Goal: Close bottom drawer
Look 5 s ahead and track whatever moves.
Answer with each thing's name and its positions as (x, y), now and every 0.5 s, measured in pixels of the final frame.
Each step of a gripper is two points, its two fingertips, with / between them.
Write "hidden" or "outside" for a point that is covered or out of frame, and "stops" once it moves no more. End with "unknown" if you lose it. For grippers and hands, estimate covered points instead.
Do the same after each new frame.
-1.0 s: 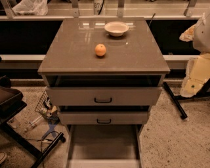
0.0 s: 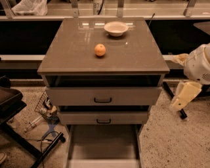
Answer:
robot gripper with cream fingers: (171, 59)/(172, 109) (169, 84)/(169, 124) (167, 109)/(165, 138) (165, 131)/(163, 149) (164, 146)/(164, 151) (160, 149)/(160, 153) (156, 154)/(156, 158) (152, 159)/(152, 162) outside outside outside

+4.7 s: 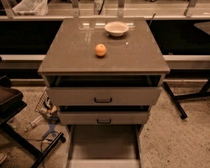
gray drawer with black handle: (104, 150) (104, 150) (104, 150) (104, 150) (104, 148) (104, 144) (104, 140) (104, 138) (104, 135) (104, 132) (104, 132)
robot gripper with cream fingers: outside outside outside outside outside (121, 161)/(121, 163) (118, 155)/(118, 157) (115, 151)/(115, 154) (111, 148)/(111, 150) (108, 144)/(108, 147) (108, 144)/(108, 146)

